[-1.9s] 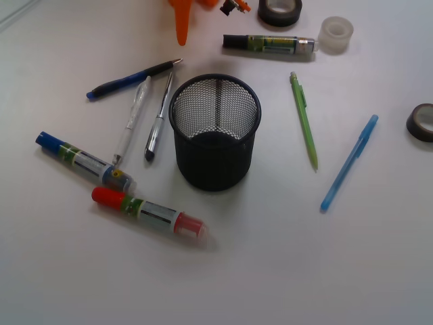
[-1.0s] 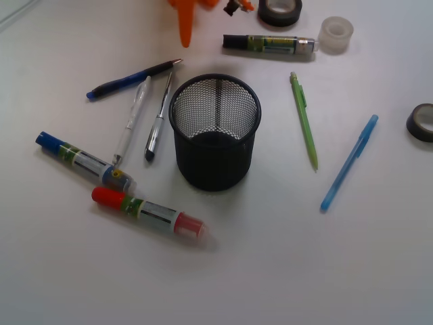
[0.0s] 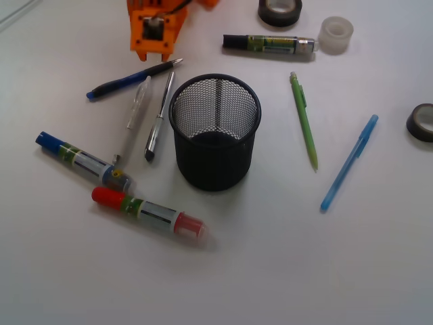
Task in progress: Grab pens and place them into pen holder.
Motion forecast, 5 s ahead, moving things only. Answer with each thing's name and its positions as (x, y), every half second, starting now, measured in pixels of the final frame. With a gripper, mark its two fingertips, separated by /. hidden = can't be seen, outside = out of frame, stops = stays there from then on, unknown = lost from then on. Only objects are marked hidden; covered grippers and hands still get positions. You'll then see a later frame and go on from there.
dark blue and black pen: (135, 79) (135, 79) (135, 79) (132, 78) (123, 73) (94, 46) (124, 19) (220, 24) (222, 93) (216, 137) (212, 138)
orange robot gripper: (143, 60)/(164, 61) (132, 45)/(150, 53) (112, 63)/(128, 73) (108, 78)/(121, 89) (98, 83)/(110, 95) (67, 49)/(80, 60) (48, 29)/(62, 39) outside outside (134, 56)/(190, 60) (93, 56)/(138, 62)

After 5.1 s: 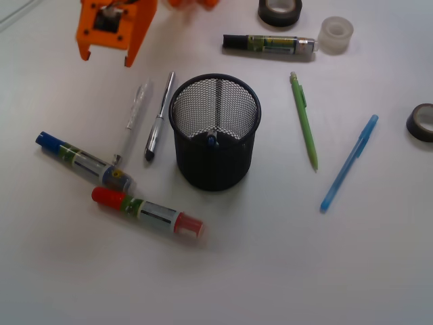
white pen: (133, 122) (133, 122) (133, 122) (134, 122) (150, 69) (169, 1) (216, 45) (207, 103) (204, 123) stops
red-capped marker: (152, 213) (152, 213) (152, 213) (152, 212) (151, 210) (150, 208) stops
orange robot gripper: (86, 60)/(128, 66) (97, 96)/(136, 102) (111, 110)/(144, 113) (127, 111)/(142, 113) (144, 69)/(159, 70) (161, 18)/(181, 18) (195, 67)/(221, 65) (169, 69)/(212, 68) (150, 54)/(192, 55) (153, 56)/(183, 58) (156, 72)/(177, 74)

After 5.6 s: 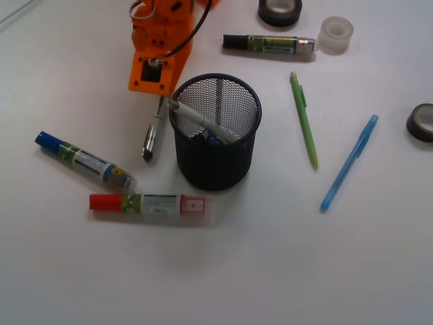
silver pen: (157, 116) hidden hidden (229, 12) (208, 62) (159, 147) (140, 177) (157, 165) stops
green mechanical pencil: (304, 121) (304, 121) (304, 121) (304, 121) (304, 121) (304, 121) (304, 121) (304, 121) (304, 121) (306, 123) (317, 109)
blue-capped marker: (86, 161) (86, 161) (86, 161) (86, 161) (86, 161) (85, 162) (76, 165) (65, 168) (68, 167) stops
orange robot gripper: (158, 90)/(168, 92) (177, 34)/(193, 35) (208, 24)/(224, 23) (222, 57)/(237, 56) (212, 73)/(237, 70) (207, 81)/(250, 75) (240, 72)/(277, 65) (253, 62)/(287, 53) (276, 90)/(307, 81) (294, 115)/(316, 107) (309, 109)/(319, 105)

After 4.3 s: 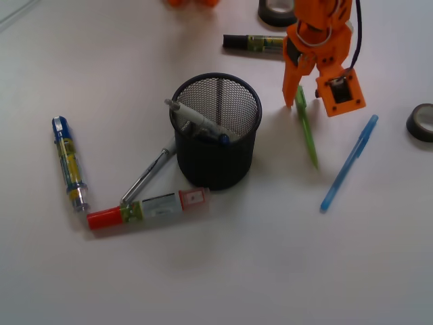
green mechanical pencil: (304, 121) (309, 126) (329, 84) (296, 32) (242, 21) (226, 96) (227, 140) stops
light blue pen: (350, 162) (350, 162) (350, 162) (350, 162) (350, 162) (350, 162) (350, 162) (350, 162) (350, 162) (352, 162) (337, 162)
orange robot gripper: (289, 107)/(319, 97) (302, 126)/(312, 122) (319, 84)/(329, 80) (288, 31)/(303, 29) (235, 26)/(250, 27) (224, 45)/(253, 52) (311, 74)/(330, 76) (352, 107)/(377, 116) (342, 129)/(369, 144) (358, 136)/(386, 146) (355, 137)/(370, 144)

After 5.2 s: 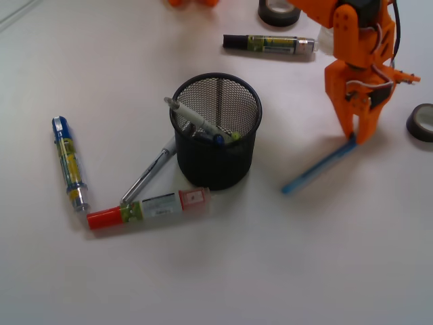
silver pen: (157, 165) (157, 165) (157, 165) (157, 165) (157, 165) (157, 165) (158, 153) (161, 133) (161, 83) (159, 69) (159, 69)
light blue pen: (329, 161) (432, 64) (361, 61) (291, 57) (244, 92) (232, 122) (233, 126) (234, 126) stops
red-capped marker: (150, 209) (150, 209) (150, 209) (150, 209) (150, 209) (150, 209) (150, 212) (151, 219) (151, 215) (150, 210) (150, 210)
orange robot gripper: (350, 137)/(360, 144) outside outside (273, 31)/(288, 32) (252, 56)/(275, 54) (192, 59)/(231, 57) outside outside outside (138, 46)/(170, 45) (151, 46)/(172, 33)

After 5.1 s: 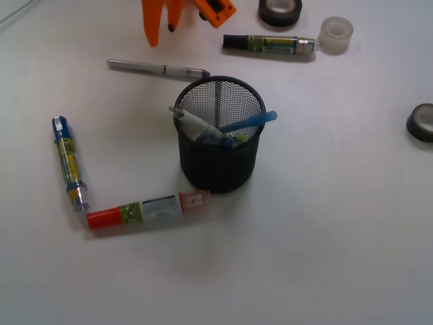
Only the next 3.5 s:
silver pen: (159, 69) (159, 69) (153, 54) (137, 17) (184, 0) (216, 52) (231, 117) (231, 131)
light blue pen: (237, 126) (237, 126) (237, 126) (237, 126) (237, 126) (237, 126) (233, 132) (232, 133)
orange robot gripper: (154, 46)/(172, 31) (170, 74)/(183, 54) (163, 63)/(173, 50) (140, 21)/(155, 20) outside (208, 43)/(226, 41) (189, 58)/(240, 61) (196, 34)/(211, 34)

